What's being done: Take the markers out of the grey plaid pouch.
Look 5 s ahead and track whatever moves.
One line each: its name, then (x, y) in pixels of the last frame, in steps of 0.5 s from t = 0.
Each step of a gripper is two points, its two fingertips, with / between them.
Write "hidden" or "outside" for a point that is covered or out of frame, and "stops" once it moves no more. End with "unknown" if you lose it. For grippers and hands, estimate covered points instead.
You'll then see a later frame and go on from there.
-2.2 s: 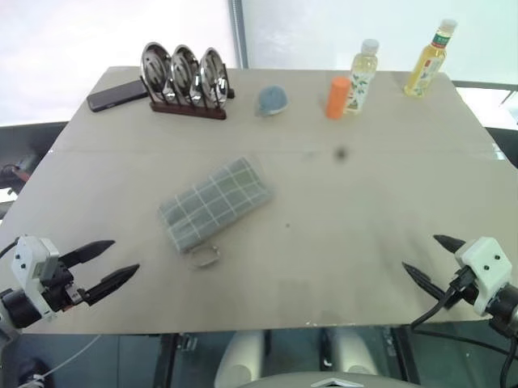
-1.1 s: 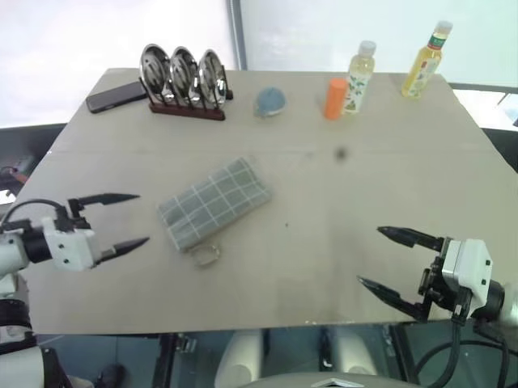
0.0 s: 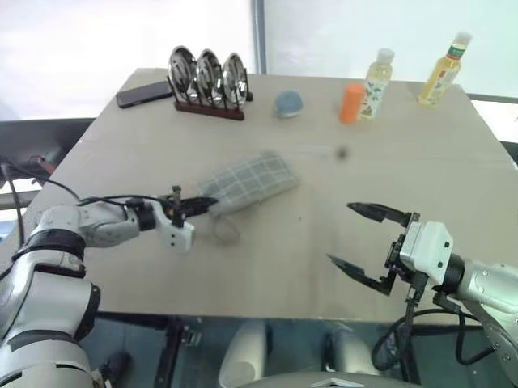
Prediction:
grey plaid pouch: (247, 183) (307, 159) (333, 164) (320, 115) (287, 67) (291, 88) (307, 119) (306, 171) (308, 190) (306, 196) (307, 199)
left gripper: (219, 200)/(217, 203) (264, 151)/(264, 154) (287, 153)/(289, 156) (277, 107)/(279, 110) (255, 54)/(258, 57) (263, 60)/(265, 63) (275, 100)/(277, 103) (271, 175)/(273, 178) (270, 198)/(272, 201) (269, 203)/(270, 206) (269, 204)/(271, 207)
right gripper: (346, 205)/(326, 255) (360, 186)/(333, 222) (351, 172)/(323, 197) (346, 144)/(315, 166) (349, 135)/(316, 155) (344, 136)/(311, 158) (336, 144)/(304, 168) (325, 162)/(296, 189) (289, 164)/(263, 194) (266, 187)/(254, 204) (265, 193)/(262, 198)

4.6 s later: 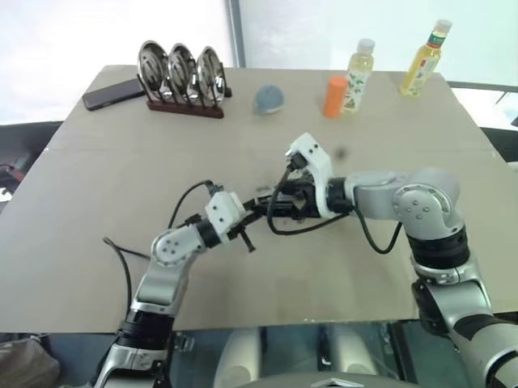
grey plaid pouch: (306, 197) (307, 199) (307, 197) (308, 192) (313, 191) (321, 202) (312, 225) (312, 212) (315, 202) (315, 198) (312, 206)
green highlighter: hidden hidden hidden hidden hidden (316, 203) (316, 226) hidden hidden (360, 174) (410, 165)
red and black marker: hidden hidden hidden hidden hidden hidden hidden hidden hidden (347, 170) (397, 159)
left gripper: (269, 204)/(270, 207) (270, 204)/(271, 207) (268, 201)/(269, 204) (268, 196)/(270, 198) (278, 197)/(280, 199) (280, 204)/(283, 209) (274, 227)/(275, 232) (275, 217)/(278, 221) (280, 208)/(282, 213) (277, 203)/(279, 207) (269, 208)/(271, 211)
right gripper: (262, 192)/(253, 206) (266, 193)/(265, 196) (331, 165)/(329, 169) (379, 146)/(377, 150) (344, 161)/(342, 165) (315, 200)/(313, 205) (303, 221)/(303, 229) (295, 213)/(293, 218) (303, 199)/(301, 210) (347, 164)/(344, 174) (398, 154)/(394, 159)

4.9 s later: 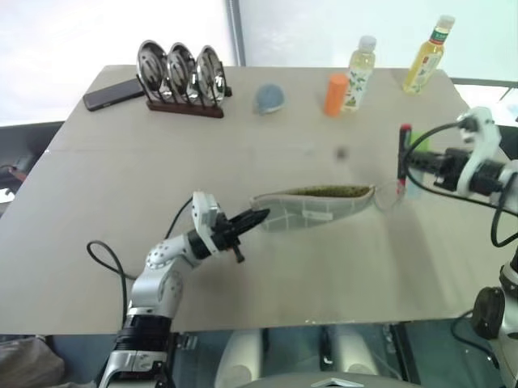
grey plaid pouch: (312, 207) (312, 203) (312, 200) (315, 213) (316, 220) (317, 220) (318, 220) (321, 221) (316, 216) (307, 206) (304, 213)
green highlighter: (416, 165) (386, 165) (355, 166) (345, 176) (334, 194) (326, 209) (325, 221) (325, 226) (325, 220) (322, 213) hidden
red and black marker: (403, 159) (370, 159) (338, 158) (326, 170) (316, 189) (310, 208) (309, 219) (309, 221) (313, 223) (311, 220) hidden
left gripper: (269, 209)/(270, 211) (270, 208)/(272, 211) (271, 208)/(273, 210) (271, 214)/(273, 216) (271, 218)/(272, 220) (271, 217)/(273, 221) (271, 215)/(273, 221) (272, 214)/(274, 221) (276, 223)/(279, 230) (270, 216)/(272, 221) (268, 224)/(270, 227)
right gripper: (405, 154)/(401, 159) (373, 152)/(366, 160) (341, 149)/(332, 161) (330, 159)/(320, 175) (319, 180)/(310, 196) (313, 198)/(305, 214) (308, 207)/(308, 229) (301, 205)/(313, 238) (305, 206)/(311, 233) (316, 193)/(317, 221) (338, 178)/(330, 203)

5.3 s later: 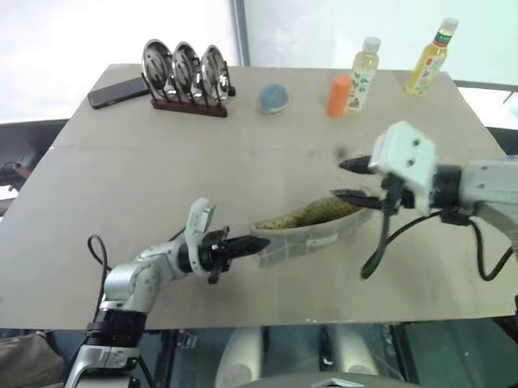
grey plaid pouch: (312, 229) (312, 237) (317, 251) (322, 239) (325, 234) (321, 216) (310, 211) (296, 197) (300, 196) (314, 212) (314, 221)
green highlighter: hidden hidden hidden (330, 252) (333, 227) (351, 212) (426, 128) (389, 184) (381, 200) stops
red and black marker: hidden hidden hidden (321, 246) (335, 219) (321, 217) hidden hidden hidden hidden hidden
left gripper: (269, 239)/(270, 242) (270, 242)/(271, 244) (276, 254)/(278, 257) (287, 247)/(289, 255) (286, 244)/(288, 251) (281, 220)/(282, 222) (267, 217)/(269, 219) (258, 206)/(259, 209) (262, 207)/(264, 209) (275, 226)/(277, 229) (275, 229)/(277, 233)
right gripper: (338, 165)/(329, 192) (317, 221)/(316, 231) (306, 244)/(306, 251) (312, 235)/(314, 251) (325, 217)/(324, 229) (342, 205)/(338, 220) (418, 124)/(412, 134) (389, 172)/(383, 189) (373, 182)/(363, 213) (333, 183)/(323, 213) (303, 211)/(301, 222)

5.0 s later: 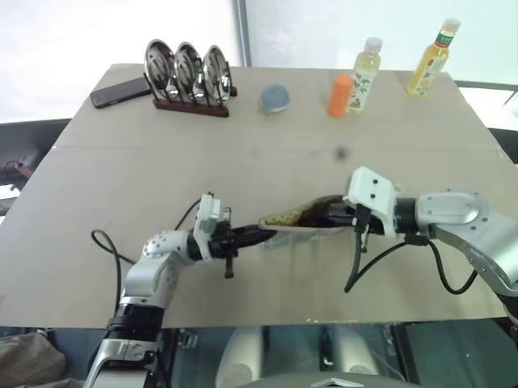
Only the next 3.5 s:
grey plaid pouch: (314, 221) (319, 217) (323, 208) (322, 205) (294, 183) (282, 171) (211, 157) (175, 183)
red and black marker: hidden hidden hidden (340, 180) (420, 135) (426, 208) hidden (422, 207)
left gripper: (275, 229)/(277, 233) (281, 225)/(282, 230) (284, 218)/(286, 223) (282, 207)/(283, 209) (257, 194)/(258, 196) (249, 184)/(251, 187) (171, 177)/(173, 181) (142, 208)/(152, 223)
right gripper: (303, 211)/(301, 222) (303, 213)/(301, 224) (304, 208)/(302, 215) (333, 171)/(333, 183) (422, 123)/(418, 129) (414, 196)/(409, 200) (378, 180)/(362, 200) (360, 192)/(342, 219)

